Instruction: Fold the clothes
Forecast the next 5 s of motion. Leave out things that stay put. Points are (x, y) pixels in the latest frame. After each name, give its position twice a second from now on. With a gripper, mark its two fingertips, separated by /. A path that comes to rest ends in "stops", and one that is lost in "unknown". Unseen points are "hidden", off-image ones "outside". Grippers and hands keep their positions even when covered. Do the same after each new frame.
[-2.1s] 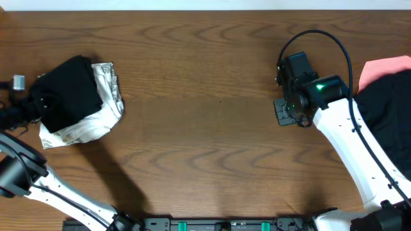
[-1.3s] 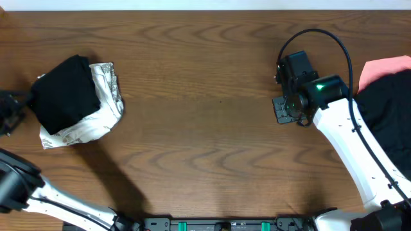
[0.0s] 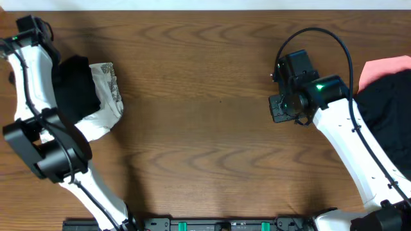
folded black garment: (66, 93) (74, 91) (79, 90) (78, 90) (78, 90) (78, 90) (78, 90) (73, 91) (44, 98) stops
folded white patterned garment: (81, 106) (88, 103) (91, 102) (92, 101) (92, 101) (92, 101) (92, 101) (87, 102) (59, 108) stops
robot's left gripper: (25, 99)/(42, 93) (49, 96)/(65, 93) (39, 97)/(70, 91) (27, 76)/(66, 59) (119, 66)/(128, 64) (141, 80)/(146, 79) (136, 90)/(146, 89) (122, 101)/(135, 99) (97, 106)/(109, 101) (96, 104)/(116, 96) (106, 68)/(134, 64)
robot's right gripper: (281, 109)/(282, 109) (281, 109)/(282, 109) (281, 109)/(282, 109) (270, 104)/(285, 101) (268, 105)/(285, 102) (268, 109)/(284, 106) (270, 112)/(284, 109) (270, 112)/(284, 110) (270, 113)/(284, 110) (270, 112)/(284, 110) (272, 106)/(290, 105)

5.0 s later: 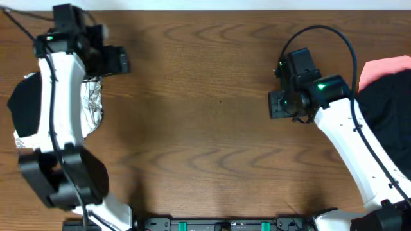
robot's left gripper: (106, 68)/(134, 64) (125, 81)/(158, 82) (119, 113)/(156, 120) (121, 132)/(157, 140) stops
robot's right gripper: (272, 106)/(290, 105) (301, 98)/(332, 102) (313, 108)/(352, 113) (303, 144)/(339, 149) (303, 148)/(339, 153) (311, 154)/(348, 159) (307, 147)/(342, 151) (301, 125)/(338, 124) (298, 129)/(334, 127) stops

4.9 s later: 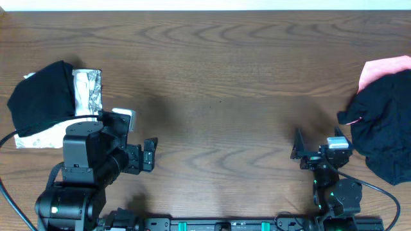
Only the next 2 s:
robot's left gripper: (121, 133)/(157, 140) (116, 146)/(152, 153) (117, 141)/(151, 145) (114, 126)/(149, 130) (113, 128)/(148, 131)

